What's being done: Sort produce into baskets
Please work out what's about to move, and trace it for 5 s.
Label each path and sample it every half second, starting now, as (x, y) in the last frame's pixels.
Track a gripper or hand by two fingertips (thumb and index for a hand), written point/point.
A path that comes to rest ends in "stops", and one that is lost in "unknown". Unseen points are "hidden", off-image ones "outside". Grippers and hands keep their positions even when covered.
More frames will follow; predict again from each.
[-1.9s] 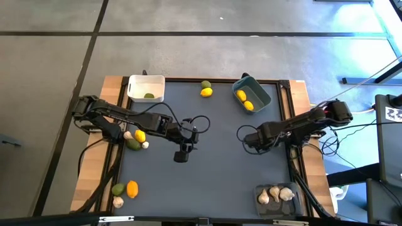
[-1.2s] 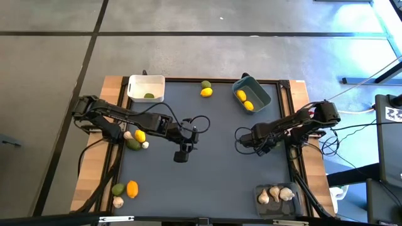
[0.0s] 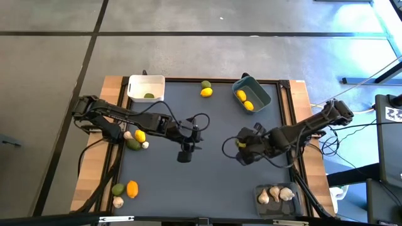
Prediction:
green lime: hidden hidden (217, 151) (215, 152) (213, 155) (210, 157) (207, 156) (204, 154) (194, 135) (183, 117) hidden
robot's left gripper: (203, 141)/(202, 149) (212, 146)/(207, 159) (214, 147)/(208, 161) (215, 146)/(210, 160) (215, 149)/(212, 158) (214, 156)/(210, 164) (204, 173)/(198, 180) (208, 151)/(204, 159) (197, 131)/(197, 138) (182, 111)/(184, 119) (166, 96)/(169, 102)
robot's right gripper: (237, 146)/(241, 140) (225, 155)/(228, 148) (216, 156)/(218, 149) (209, 156)/(211, 149) (208, 157)/(211, 148) (222, 168)/(223, 156) (224, 176)/(225, 164) (221, 172)/(223, 161) (226, 160)/(230, 150) (231, 153)/(237, 145) (227, 148)/(234, 142)

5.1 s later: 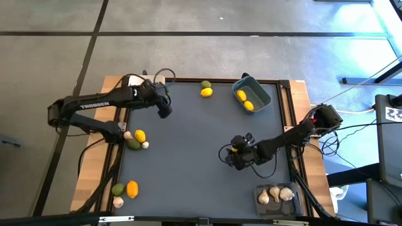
robot's left gripper: (163, 93)/(167, 99) (149, 87)/(154, 91) (146, 84)/(152, 87) (147, 88)/(153, 92) (147, 87)/(155, 92) (151, 90)/(158, 96) (148, 110)/(153, 119) (143, 124)/(146, 134) (137, 134)/(140, 144) (135, 138)/(138, 148) (133, 142)/(136, 152)
robot's right gripper: (226, 149)/(232, 142) (222, 148)/(228, 142) (218, 140)/(225, 135) stops

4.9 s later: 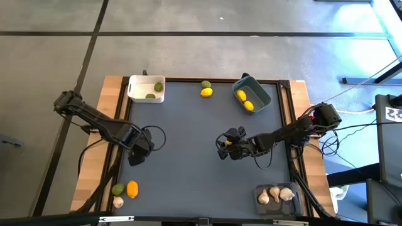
robot's left gripper: (133, 142)/(136, 152) (133, 143)/(136, 153) (132, 138)/(133, 149) (134, 139)/(135, 150) (132, 142)/(133, 151) (132, 143)/(133, 151) (138, 143)/(138, 151) (147, 128)/(149, 136) (155, 105)/(160, 111) (155, 87)/(161, 92) (150, 85)/(156, 89)

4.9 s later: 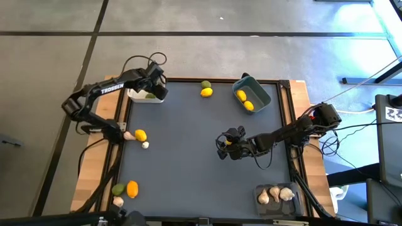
robot's left gripper: (151, 85)/(157, 89) (147, 86)/(154, 89) (146, 86)/(155, 91) (146, 85)/(154, 91) (146, 97)/(154, 104) (147, 111)/(152, 120) (142, 123)/(146, 133) (139, 128)/(139, 138) (144, 131)/(142, 141) (143, 134)/(140, 142) (144, 136)/(142, 141)

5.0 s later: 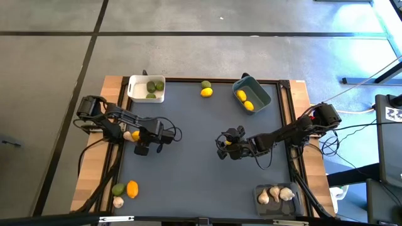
deep yellow lemon: (138, 135) (144, 133) hidden hidden (200, 132) (201, 133) (202, 133) (207, 130) (223, 115) (232, 105) hidden
robot's left gripper: (144, 136)/(142, 141) (153, 133)/(151, 139) (166, 129)/(165, 135) (184, 129)/(184, 135) (198, 128)/(198, 135) (205, 130)/(205, 137) (206, 128)/(206, 137) (193, 122)/(194, 134) (182, 112)/(186, 123) (179, 108)/(183, 119) (177, 110)/(181, 120)
robot's right gripper: (215, 140)/(222, 133) (215, 140)/(221, 133) (214, 141)/(220, 135) (201, 142)/(205, 133) (198, 142)/(202, 129) (198, 140)/(201, 131) (199, 139)/(201, 132) (203, 134)/(206, 127) (220, 118)/(224, 113) (231, 106)/(237, 102) (240, 97)/(246, 94)

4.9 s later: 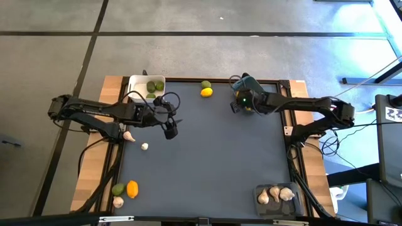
yellow lemon: (206, 92) (206, 92) (206, 92) (206, 92) (206, 92) (206, 92) (206, 92) (206, 92) (205, 91) (209, 90) (214, 88)
human hand: outside outside outside outside outside outside (231, 221)/(229, 212) (230, 220)/(228, 212) (229, 220)/(227, 212) (234, 222)/(233, 215) (239, 224)/(240, 218)
robot's right gripper: (238, 98)/(244, 95) (248, 95)/(255, 93) (247, 95)/(258, 92) (227, 96)/(237, 91) (211, 105)/(218, 96) (206, 97)/(211, 88) (206, 94)/(210, 87) (206, 96)/(210, 89) (207, 95)/(209, 90) (207, 95)/(209, 90) (214, 94)/(216, 88)

